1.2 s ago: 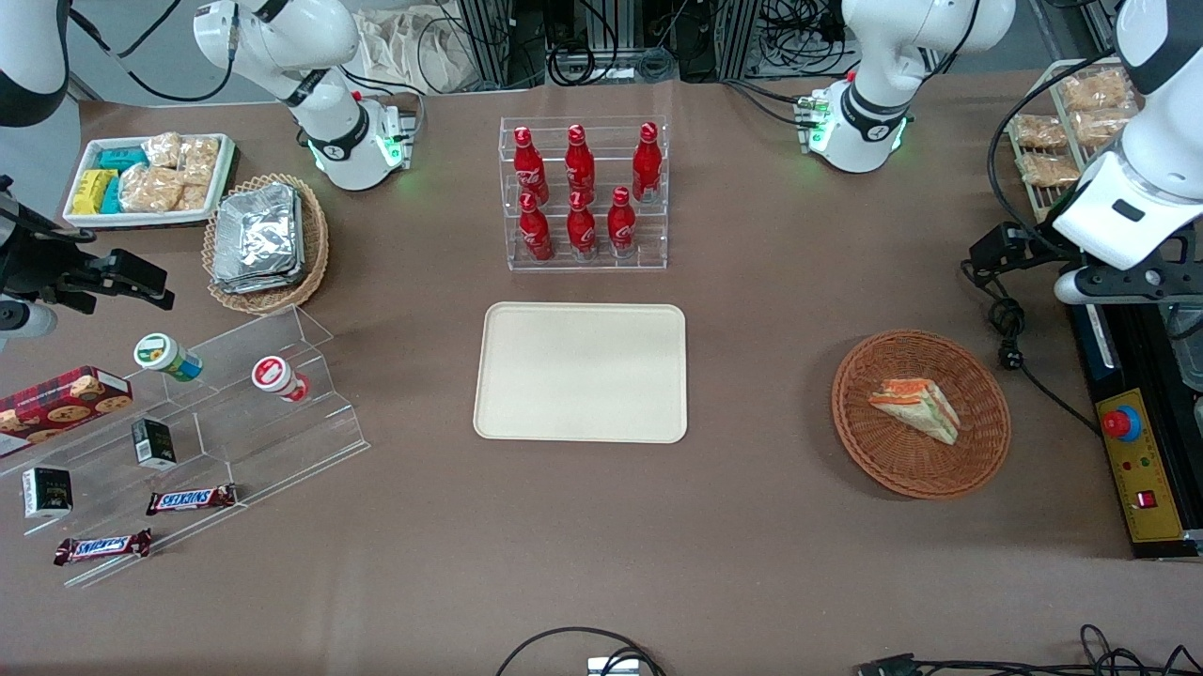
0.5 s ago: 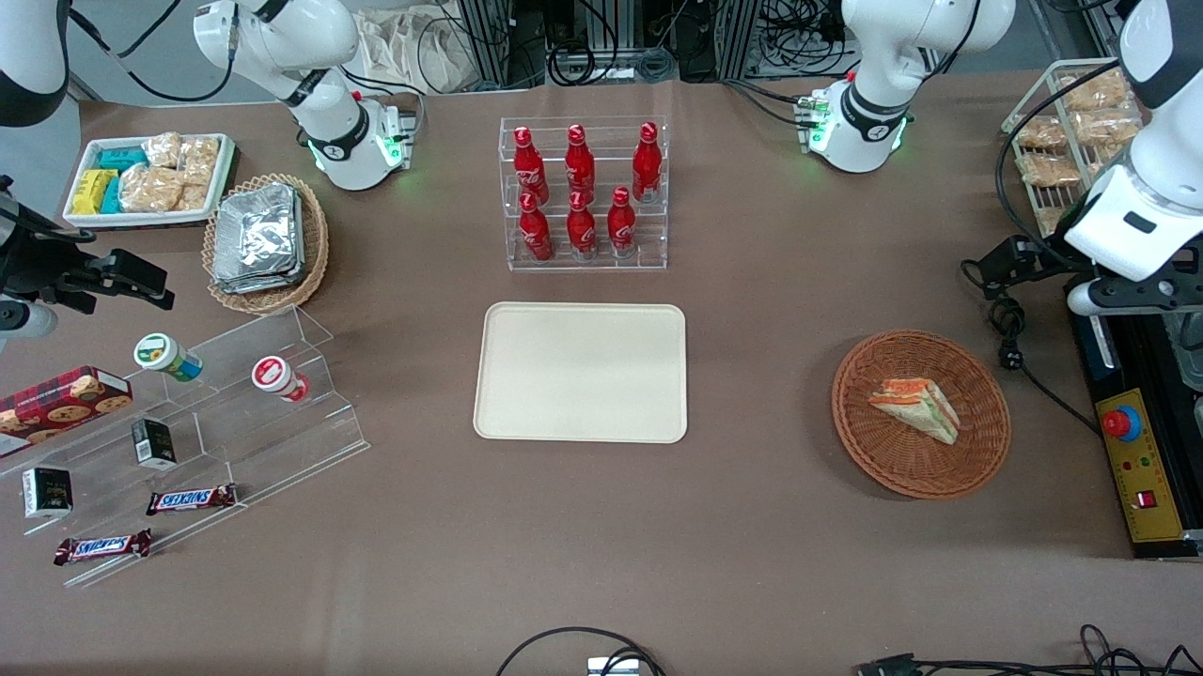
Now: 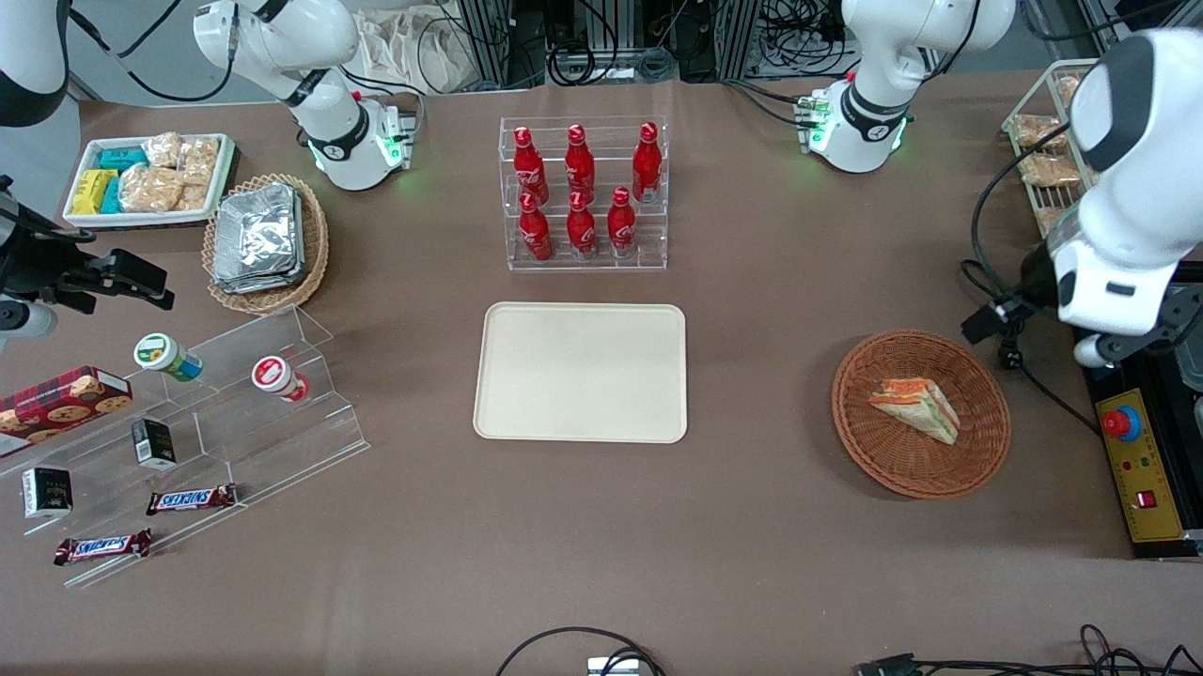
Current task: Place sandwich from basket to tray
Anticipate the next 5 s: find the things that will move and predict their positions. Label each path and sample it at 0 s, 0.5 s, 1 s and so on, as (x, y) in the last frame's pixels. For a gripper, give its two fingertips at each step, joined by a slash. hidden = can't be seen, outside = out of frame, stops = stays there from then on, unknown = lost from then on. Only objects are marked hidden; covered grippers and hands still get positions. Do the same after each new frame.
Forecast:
wrapped triangular sandwich: (915, 407) (915, 407) (915, 407) (915, 407) (915, 407) (924, 407) (921, 396) (822, 385) (694, 382) (660, 398) (659, 397)
gripper: (971, 338)/(1027, 304) (928, 411)/(965, 368) (914, 416)/(944, 374) (906, 418)/(933, 376) (905, 416)/(922, 387) (916, 407)/(925, 394) (930, 383)/(939, 377) (812, 346)/(824, 346) (693, 353)/(704, 355) (661, 377)/(670, 378) (656, 375)/(665, 376)

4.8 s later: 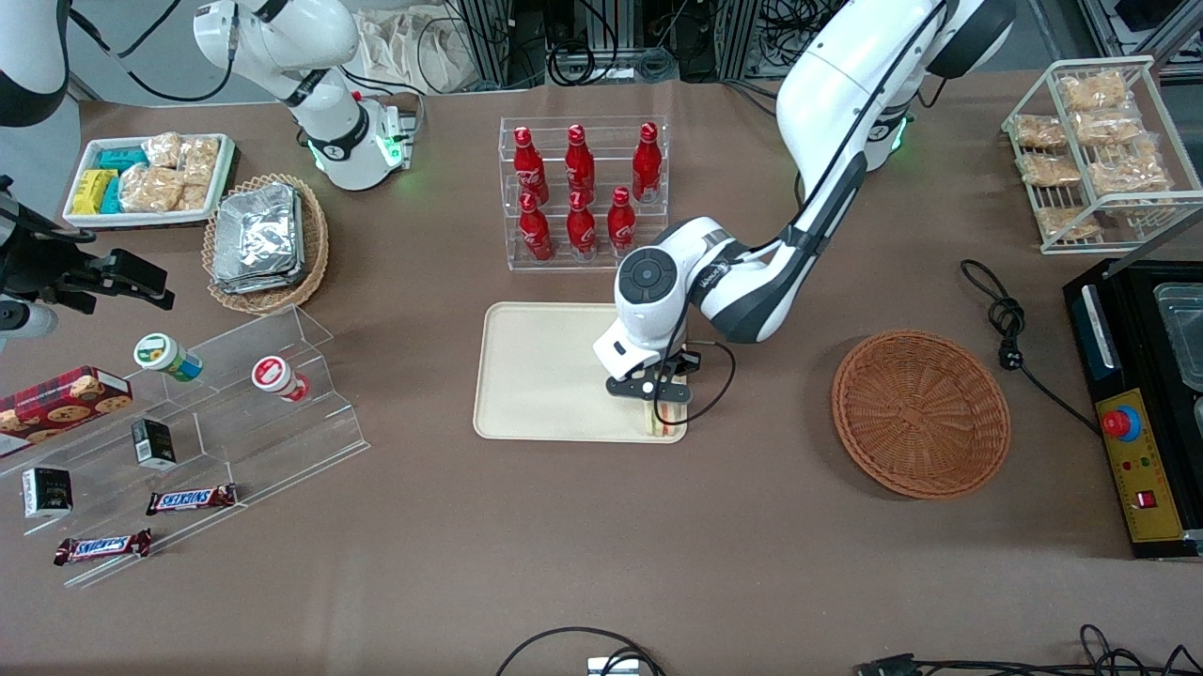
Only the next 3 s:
gripper: (657, 376)/(666, 377) (651, 383)/(672, 385) (640, 390)/(694, 393) (707, 416)/(767, 416) (844, 388)/(913, 382) (939, 312)/(1015, 309) (963, 286)/(1041, 285)

